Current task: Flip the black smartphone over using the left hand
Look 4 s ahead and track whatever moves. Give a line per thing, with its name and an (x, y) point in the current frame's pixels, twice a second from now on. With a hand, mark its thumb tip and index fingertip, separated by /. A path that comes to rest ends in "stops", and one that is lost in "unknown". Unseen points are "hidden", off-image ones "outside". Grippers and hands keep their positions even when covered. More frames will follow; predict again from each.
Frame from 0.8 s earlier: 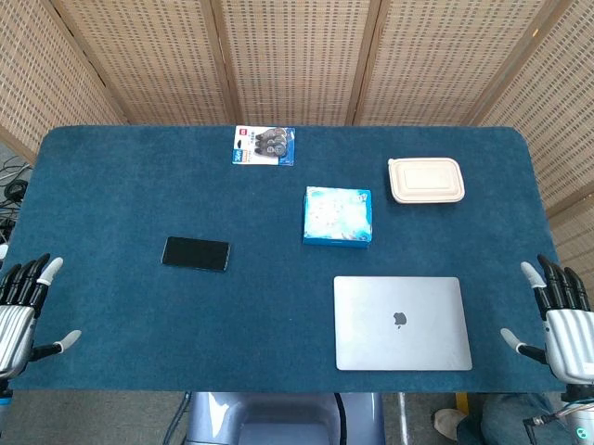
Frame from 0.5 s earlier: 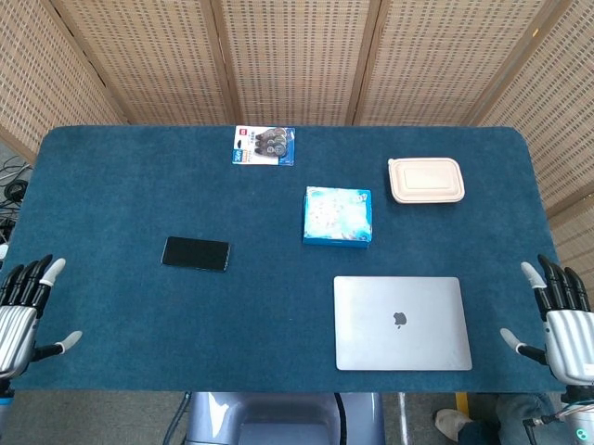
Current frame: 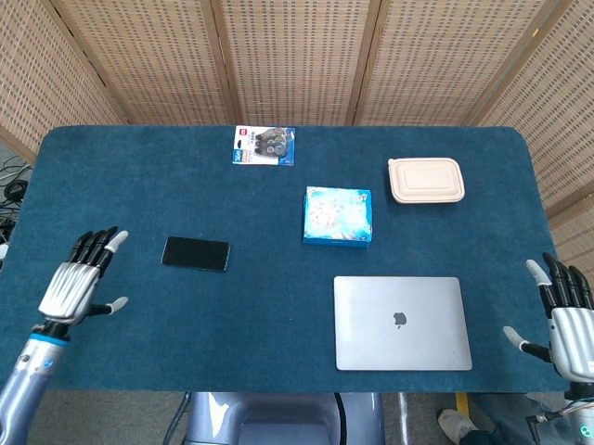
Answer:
black smartphone with blue back: (196, 253) (196, 253) (196, 253) (196, 253) (193, 257) (194, 239) (199, 223) stops
left hand: (126, 299)/(126, 233) (163, 285)/(169, 230) (188, 275)/(197, 227) (194, 270)/(203, 229) (191, 273)/(201, 241) (195, 251)/(206, 208) (198, 233)/(209, 178) (172, 243)/(176, 178) (135, 259)/(130, 188)
right hand: (506, 328)/(529, 261) (503, 326)/(525, 260) (503, 325)/(525, 259) (507, 324)/(531, 258) (508, 323)/(534, 257) (508, 322)/(533, 257) (508, 322)/(532, 257) (509, 323)/(536, 257) (511, 324)/(540, 257)

